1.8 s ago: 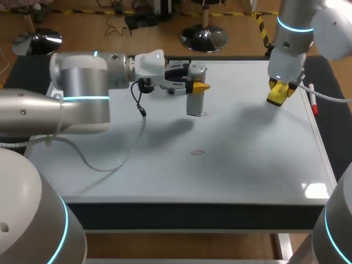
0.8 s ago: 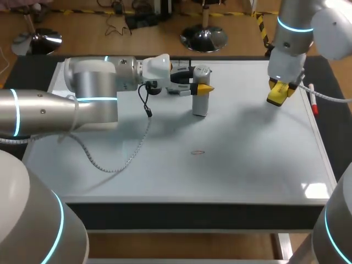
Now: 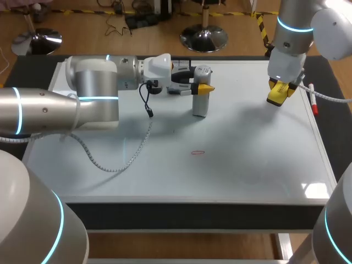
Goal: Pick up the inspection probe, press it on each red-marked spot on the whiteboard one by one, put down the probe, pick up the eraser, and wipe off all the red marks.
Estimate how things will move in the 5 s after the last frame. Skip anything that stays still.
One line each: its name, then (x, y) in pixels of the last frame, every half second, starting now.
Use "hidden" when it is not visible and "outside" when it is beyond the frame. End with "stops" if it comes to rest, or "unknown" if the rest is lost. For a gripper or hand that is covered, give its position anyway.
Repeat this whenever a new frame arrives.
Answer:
grey inspection probe: (201, 91) (203, 75) (206, 56) (210, 34) (212, 27) (212, 25) (212, 25) (212, 25) hidden hidden hidden
yellow whiteboard eraser: (280, 92) (280, 92) (280, 92) (280, 92) (280, 92) (280, 92) (270, 91) (245, 94) (212, 104) (194, 108) (191, 113)
robot's left gripper: (209, 78) (210, 70) (215, 42) (219, 16) (220, 11) stops
robot's right gripper: (282, 91) (282, 91) (282, 91) (282, 91) (282, 91) (282, 91) (277, 90) (245, 93) (211, 103) (193, 107) (191, 112)

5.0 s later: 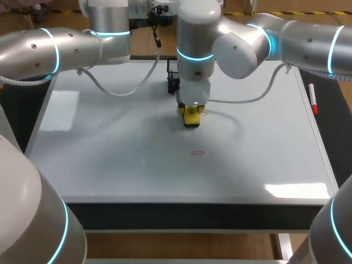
grey inspection probe: hidden hidden hidden hidden (212, 25) (212, 25) (212, 25) (216, 29) (216, 53) (216, 78) (213, 100)
yellow whiteboard eraser: (191, 113) (201, 111) (223, 106) (244, 101) (267, 99) (279, 101) stops
robot's left gripper: (220, 11) (220, 11) (220, 11) (220, 11) (220, 11) (220, 11) (220, 11) (225, 14) (228, 29) (227, 64) (224, 93)
robot's right gripper: (191, 112) (201, 111) (215, 112) (239, 96) (269, 98) (281, 100) stops

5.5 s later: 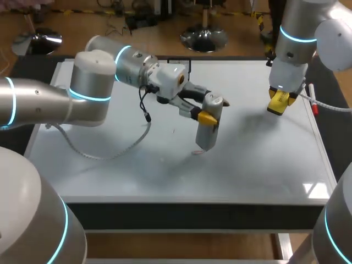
grey inspection probe: (210, 122) (206, 125) (205, 128) (204, 130) (202, 130) (201, 130) (199, 124) (189, 113) (164, 99) (142, 90) (129, 84)
robot's left gripper: (220, 110) (216, 112) (215, 116) (213, 120) (209, 122) (209, 122) (211, 118) (198, 102) (173, 86) (143, 79) (127, 73)

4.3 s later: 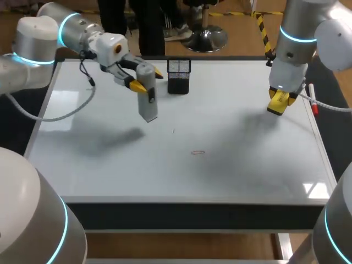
grey inspection probe: (147, 92) (134, 86) (122, 80) stops
yellow whiteboard eraser: (280, 101) (280, 101) (280, 101) (278, 102) (275, 103) (244, 124) (217, 142) (205, 147) (193, 152) (199, 152) (211, 149)
robot's left gripper: (154, 81) (132, 77) (124, 68) stops
robot's right gripper: (282, 100) (282, 100) (282, 100) (282, 100) (276, 102) (246, 125) (214, 141) (192, 148) (189, 150) (196, 152) (211, 148)

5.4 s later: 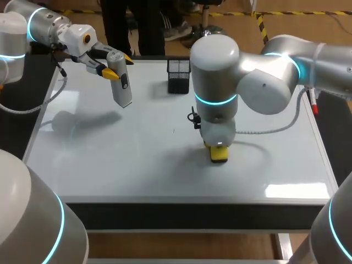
yellow whiteboard eraser: (218, 146) (229, 124) (235, 121) (234, 116) (227, 98) (225, 93) (222, 87) (221, 84) stops
robot's right gripper: (218, 145) (229, 123) (235, 119) (233, 114) (226, 97) (222, 87) (222, 83) (221, 84) (222, 82) (232, 78) (245, 72)

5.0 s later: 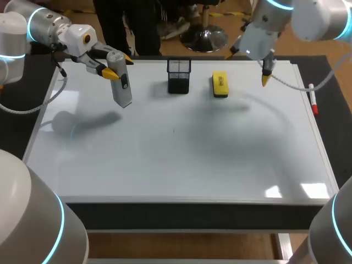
grey inspection probe: (119, 79) (119, 79) (119, 79) (124, 73) (137, 59) (153, 41) (169, 33) (179, 37) (180, 41) (179, 45) (178, 48)
robot's left gripper: (124, 67) (124, 67) (124, 67) (126, 64) (138, 43) (156, 19) (176, 16) (185, 20) (184, 23) (183, 27) (183, 29)
robot's right gripper: (245, 72) (255, 63) stops

